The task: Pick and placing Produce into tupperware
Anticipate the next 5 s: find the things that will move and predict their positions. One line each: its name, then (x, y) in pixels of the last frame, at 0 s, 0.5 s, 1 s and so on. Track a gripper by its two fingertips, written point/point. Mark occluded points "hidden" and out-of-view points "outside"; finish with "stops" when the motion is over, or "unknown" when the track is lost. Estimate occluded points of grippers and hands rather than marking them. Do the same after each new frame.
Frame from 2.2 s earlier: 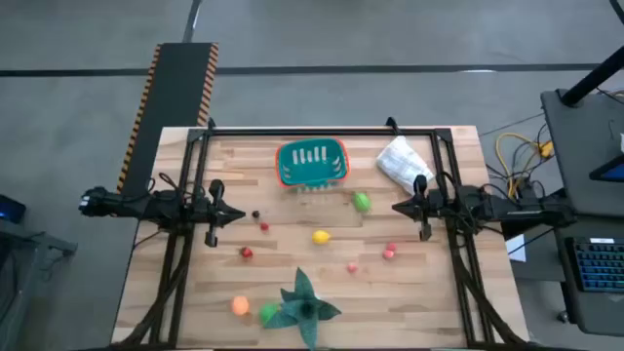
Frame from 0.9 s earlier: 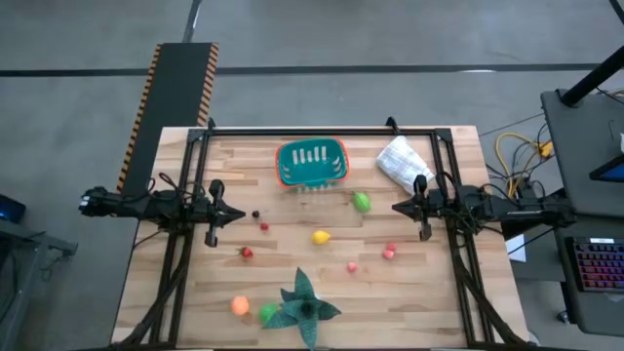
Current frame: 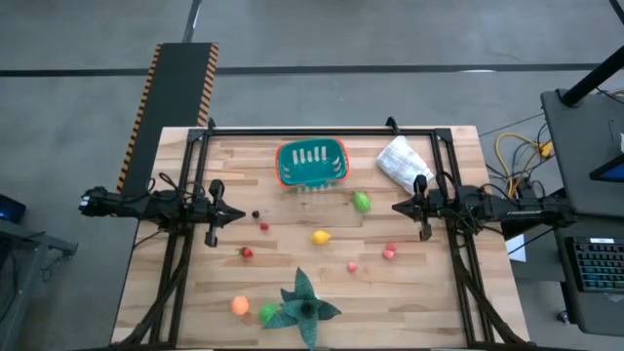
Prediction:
robot's left gripper: (245, 214)/(245, 214) (245, 214)/(245, 214) (245, 214)/(245, 214) (245, 213)/(245, 213) (242, 208)/(242, 208) (239, 201)/(239, 203) stops
robot's right gripper: (392, 207)/(392, 207) (392, 207)/(392, 207) (392, 207)/(392, 207) (393, 205)/(393, 205) (395, 201)/(395, 198) (389, 189)/(392, 172) (368, 185)/(376, 172) (359, 192)/(372, 179) (361, 192)/(376, 177) (355, 200)/(370, 187) (353, 210)/(367, 197)

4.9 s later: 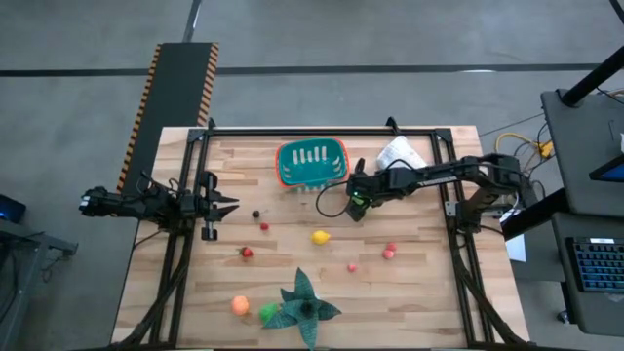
green lime: (362, 202) (362, 202) (362, 202) (362, 202) (362, 197) (360, 181) (359, 167) (363, 191) (367, 221) (366, 220) (356, 202)
robot's right gripper: (354, 207)/(368, 194) (353, 211)/(366, 198) (355, 210)/(364, 200) (355, 209)/(364, 201) (353, 205)/(362, 196) (353, 185)/(361, 173) (353, 170)/(359, 157) (361, 223)/(353, 208) (370, 233)/(358, 218) (370, 232)/(358, 217) (355, 212)/(349, 195)

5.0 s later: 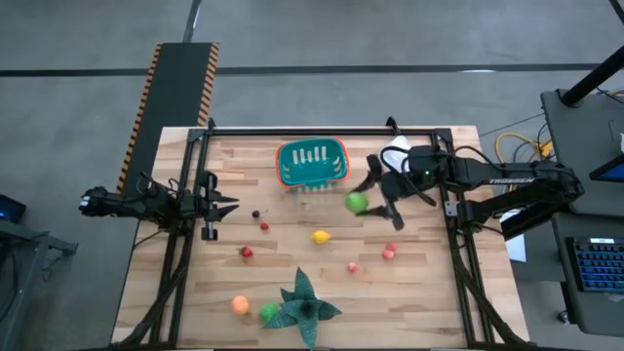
green lime: (356, 202) (359, 156) (374, 137) (380, 136) (396, 132) (389, 143) (370, 149) (343, 145) (322, 143) (321, 147) (325, 149)
robot's right gripper: (355, 212)/(349, 195) (353, 159)/(360, 146) (365, 141)/(377, 131) (369, 138)/(381, 128) (387, 137)/(398, 126) (380, 149)/(389, 139) (363, 154)/(371, 144) (333, 150)/(341, 139) (315, 149)/(322, 139) (316, 154)/(322, 143) (322, 155)/(328, 145)

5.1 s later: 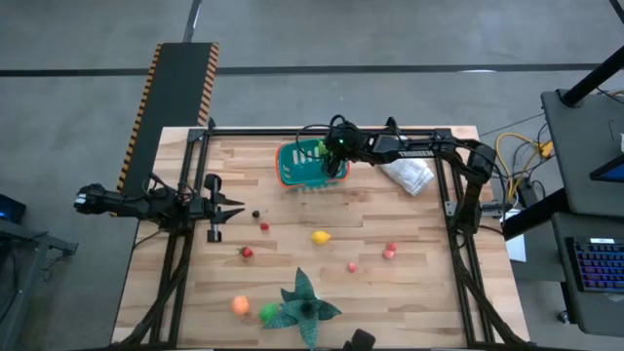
green lime: (326, 149) (327, 149) (326, 154) (325, 160) (324, 165) stops
robot's right gripper: (323, 155)/(329, 144) (322, 155)/(329, 145) (322, 154)/(329, 144) (322, 155)/(329, 143) (321, 151)/(329, 139) (329, 151)/(335, 138) (358, 171)/(364, 158) (374, 197)/(380, 185) (380, 220)/(383, 207) (371, 245)/(370, 231) (362, 268)/(359, 253)

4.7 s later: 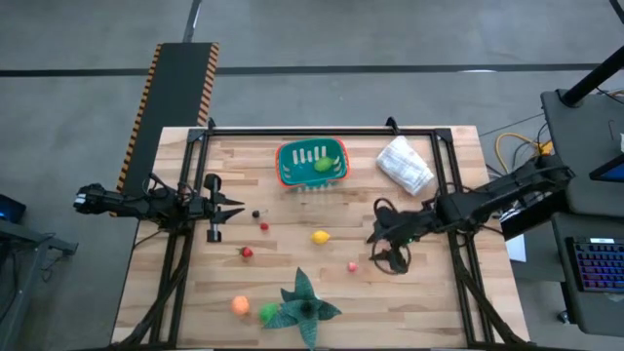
small pink fruit: (352, 267) (352, 267) (352, 267) (352, 267) (352, 267) (354, 261) (358, 247) (362, 235) (369, 231) (376, 227) (383, 210)
robot's right gripper: (370, 258)/(367, 243) (356, 272)/(355, 258) (351, 275)/(349, 261) (350, 275)/(349, 261) (351, 272)/(351, 263) (352, 270)/(351, 266) (355, 265)/(355, 260) (361, 232)/(361, 227) (370, 209)/(370, 204) (373, 230)/(372, 224) (378, 228)/(377, 222)

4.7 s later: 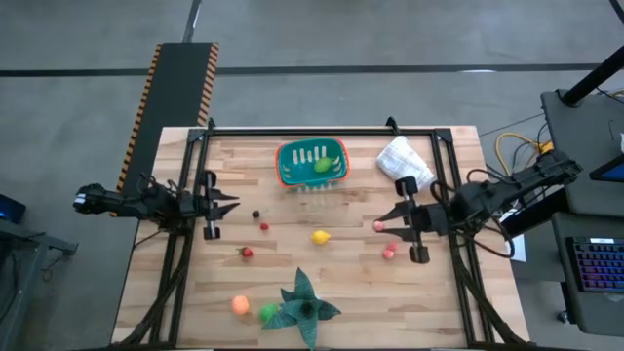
small pink fruit: (378, 225) (385, 199) (393, 173) (400, 147) (402, 138) (392, 145) (366, 194) (359, 207) (348, 190) (338, 173) (338, 159)
robot's right gripper: (377, 230)/(376, 224) (376, 222)/(376, 216) (378, 177)/(380, 172) (397, 147)/(401, 144) (399, 140)/(403, 138) (388, 146)/(392, 143) (361, 209)/(361, 204) (357, 204)/(357, 199) (340, 183)/(341, 179) (336, 173)/(336, 169) (334, 164)/(335, 161)

